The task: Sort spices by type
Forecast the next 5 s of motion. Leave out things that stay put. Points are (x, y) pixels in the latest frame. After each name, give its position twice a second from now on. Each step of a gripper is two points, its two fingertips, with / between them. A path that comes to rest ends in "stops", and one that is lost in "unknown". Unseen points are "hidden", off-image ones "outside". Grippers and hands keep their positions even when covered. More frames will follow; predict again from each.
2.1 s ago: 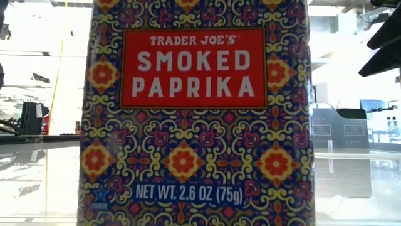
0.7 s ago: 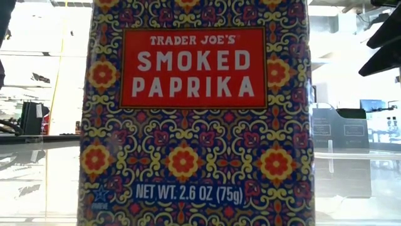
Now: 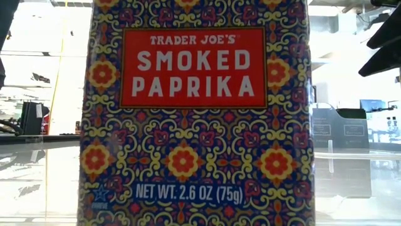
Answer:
robot's left gripper: (190, 107)/(189, 106) (188, 113)/(187, 112) (187, 113)/(185, 112) (187, 113)/(186, 112) (186, 110)/(185, 108) (187, 81)/(185, 73) (161, 61)/(160, 50) (112, 52)/(114, 38) (101, 54)/(107, 41) (105, 56)/(103, 47) (108, 61)/(93, 44)
robot's right gripper: (369, 43)/(358, 72) (369, 43)/(357, 72) (369, 43)/(357, 72) (369, 43)/(358, 72) (369, 43)/(358, 72) (369, 43)/(358, 72) (369, 43)/(358, 72) (366, 39)/(356, 70) (365, 27)/(355, 65) (336, 29)/(331, 62) outside

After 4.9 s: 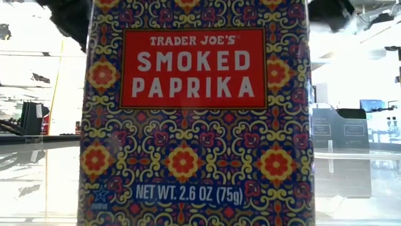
patterned smoked paprika tin: (197, 113) (197, 113) (197, 113) (197, 113) (197, 113) (197, 112) (202, 94) (219, 49) (241, 18) (259, 46) (224, 68)
robot's left gripper: (117, 58)/(107, 43) (76, 67)/(43, 48) (70, 56)/(31, 36) (70, 55)/(30, 36) (69, 56)/(30, 37) (68, 56)/(30, 36) (68, 56)/(30, 35) (64, 56)/(29, 31) (84, 65)/(65, 47) (108, 74)/(103, 64) (111, 78)/(113, 70)
robot's right gripper: outside/(281, 13) outside outside outside/(210, 19) outside/(201, 69) outside/(202, 70) outside/(185, 57) outside/(212, 18) (229, 5)/(242, 11) (249, 37)/(256, 41) (216, 56)/(217, 62)

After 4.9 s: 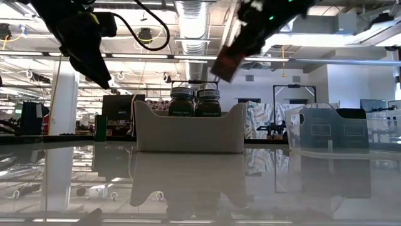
patterned smoked paprika tin: (227, 63) (209, 87) (216, 99) (214, 100) hidden hidden hidden hidden hidden hidden hidden
robot's right gripper: (222, 52)/(225, 58) (208, 79)/(205, 82) (213, 94)/(210, 96) (210, 97)/(207, 99) (216, 116)/(213, 117) (213, 116)/(210, 117) (214, 117)/(212, 118) (216, 117)/(213, 119) (216, 117)/(213, 118) (213, 97)/(211, 100) (215, 66)/(219, 75)

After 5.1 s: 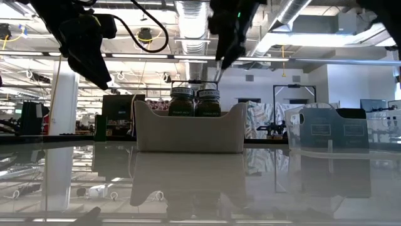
robot's left gripper: (110, 79)/(113, 70) (100, 59)/(88, 41) (51, 40)/outside outside outside outside outside outside outside (120, 11)/outside (228, 60)/(229, 50)
robot's right gripper: (217, 57)/(223, 66) (221, 6)/(233, 22) outside outside outside outside outside outside outside outside outside

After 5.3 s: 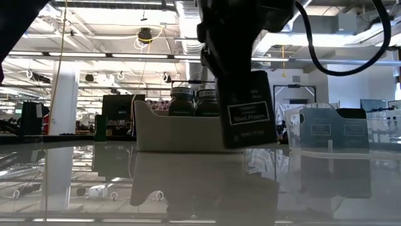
dark green black pepper tin: (246, 110) (251, 113) (251, 120) (249, 126) stops
robot's left gripper: (243, 86)/(249, 80) (246, 84)/(255, 76) (243, 88)/(261, 77) (243, 89)/(263, 77) (240, 57)/(259, 39) (227, 17)/outside (172, 35)/(169, 15) (105, 39)/(94, 16) (95, 38)/(82, 16) (91, 46)/(77, 26) (89, 48)/(75, 29)
robot's right gripper: outside outside outside outside outside outside (326, 26)/(313, 53) (237, 9)/(234, 30) (235, 34)/(225, 51) (257, 71)/(236, 85) (266, 104)/(242, 110)

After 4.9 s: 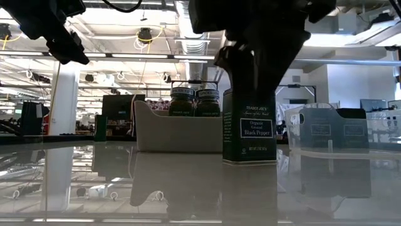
dark green black pepper tin: (249, 126) (253, 119) (269, 79) (313, 53) (347, 95) (367, 120) (366, 121) (373, 127) stops
robot's right gripper: (264, 102)/(241, 109) (258, 105)/(246, 109) (262, 46)/(255, 56) (327, 40)/(318, 47) (375, 94)/(363, 96) (367, 111)/(357, 112) (366, 104)/(354, 106) (377, 113)/(364, 114) (379, 115)/(363, 117) stops

